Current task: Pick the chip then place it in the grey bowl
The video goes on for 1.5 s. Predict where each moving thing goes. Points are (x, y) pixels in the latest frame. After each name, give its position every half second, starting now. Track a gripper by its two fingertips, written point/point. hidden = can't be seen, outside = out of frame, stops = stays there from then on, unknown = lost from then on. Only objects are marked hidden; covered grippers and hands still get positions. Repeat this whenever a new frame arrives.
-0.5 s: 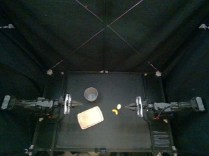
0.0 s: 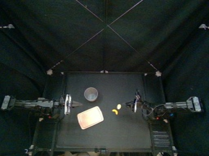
right gripper: (122, 104)/(124, 106) (121, 105)/(125, 108) (118, 105)/(122, 107) (117, 106)/(121, 108)

